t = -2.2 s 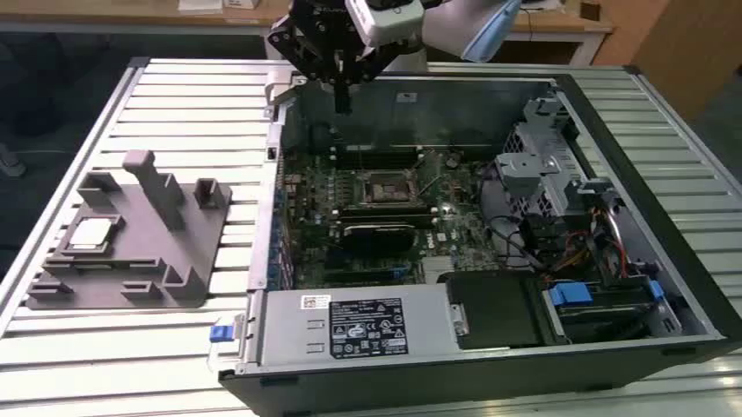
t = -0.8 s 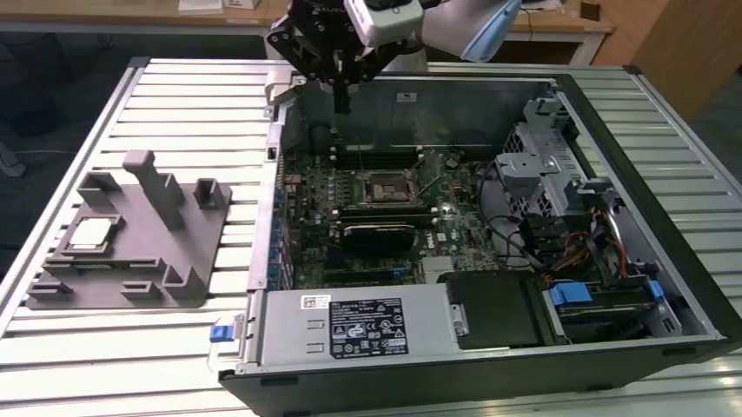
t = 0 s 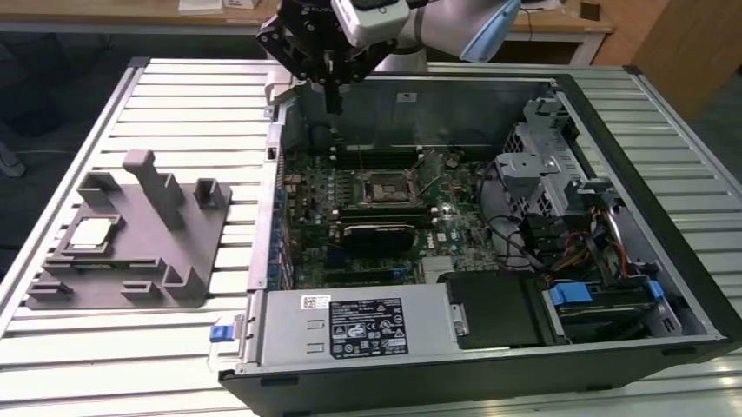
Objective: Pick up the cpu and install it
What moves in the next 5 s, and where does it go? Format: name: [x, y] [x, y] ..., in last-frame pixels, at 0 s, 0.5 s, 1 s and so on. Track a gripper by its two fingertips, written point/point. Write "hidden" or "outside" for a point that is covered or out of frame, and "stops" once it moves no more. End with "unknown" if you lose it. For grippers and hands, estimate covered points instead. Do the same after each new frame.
gripper: [334, 109]/[334, 109] [329, 109]/[328, 109] [323, 109]/[323, 109] [317, 109]/[316, 109] [309, 109]/[309, 109] [303, 109]/[302, 109] [295, 109]/[295, 109] [288, 109]/[287, 109] [280, 109]/[280, 109] [272, 109]/[272, 109] [264, 110]/[264, 110]

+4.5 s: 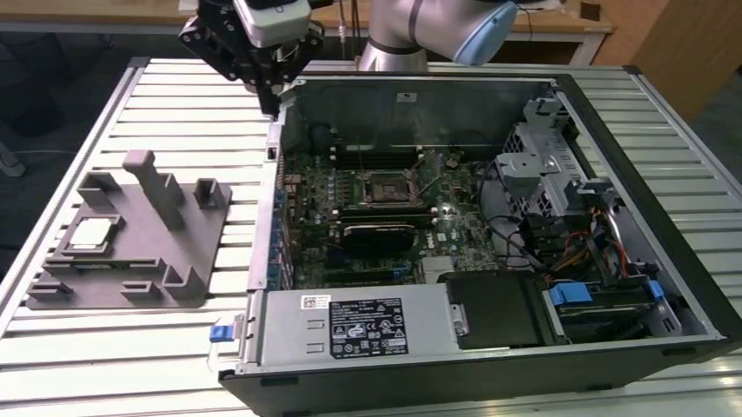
gripper: [272, 109]/[272, 109] [264, 110]/[264, 110] [255, 110]/[255, 110] [246, 110]/[246, 110] [237, 111]/[236, 111] [227, 111]/[227, 111] [219, 111]/[218, 111] [210, 112]/[209, 112] [201, 112]/[201, 112] [192, 113]/[192, 113] [183, 114]/[182, 114]

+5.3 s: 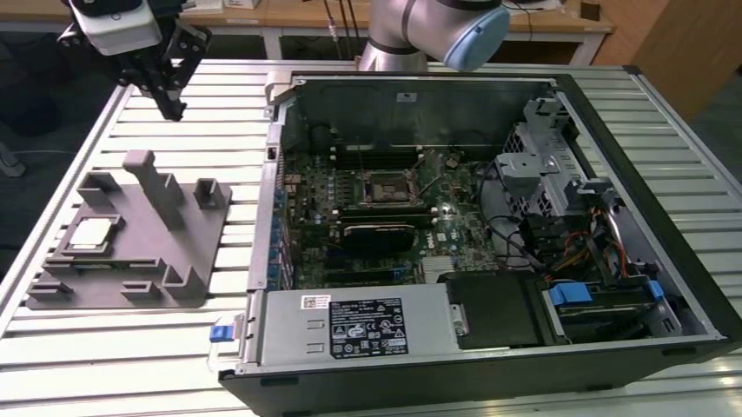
gripper: [177, 114]/[176, 114] [168, 116]/[167, 116] [159, 117]/[158, 117] [151, 119]/[150, 119] [143, 121]/[143, 121] [137, 123]/[136, 123] [131, 126]/[130, 126] [124, 129]/[124, 129] [118, 132]/[117, 132] [111, 135]/[111, 135] [104, 138]/[103, 138]

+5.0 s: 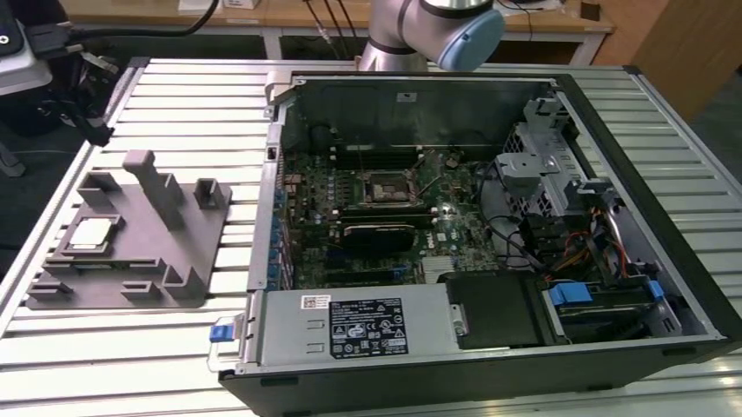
gripper: [104, 138]/[103, 138] [97, 142]/[96, 142] [90, 146]/[89, 146] [86, 150]/[86, 150] [84, 155]/[83, 155] [82, 159]/[81, 159] [80, 164]/[79, 164] [78, 168]/[77, 168] [76, 172]/[75, 172] stops

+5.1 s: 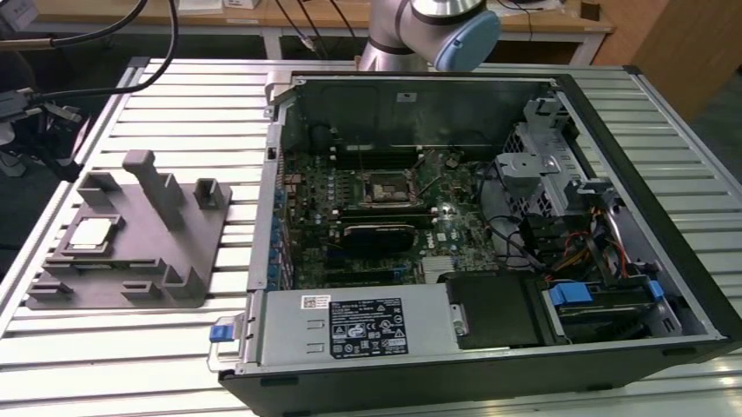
gripper: [74, 174]/[73, 174] [74, 176]/[74, 176] [74, 179]/[73, 179] [71, 182]/[71, 182] [67, 185]/[67, 185] [67, 189]/[66, 189] [69, 194]/[68, 194] [71, 198]/[71, 198] [73, 204]/[73, 204] [76, 209]/[76, 209] [79, 214]/[79, 214]

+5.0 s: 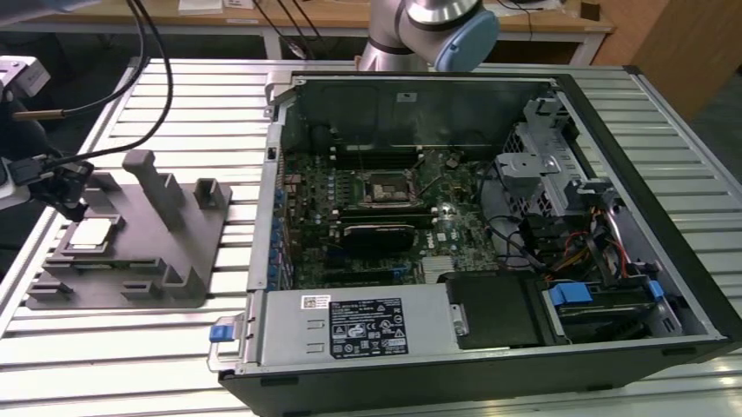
gripper: [79, 214]/[79, 214] [82, 217]/[82, 217] [84, 221]/[84, 221] [86, 224]/[86, 224] [87, 227]/[87, 227] [87, 229]/[87, 229] [87, 230]/[86, 230] [87, 231]/[86, 231] [87, 231]/[86, 231] [96, 231]/[77, 230] [101, 230]/[70, 230]

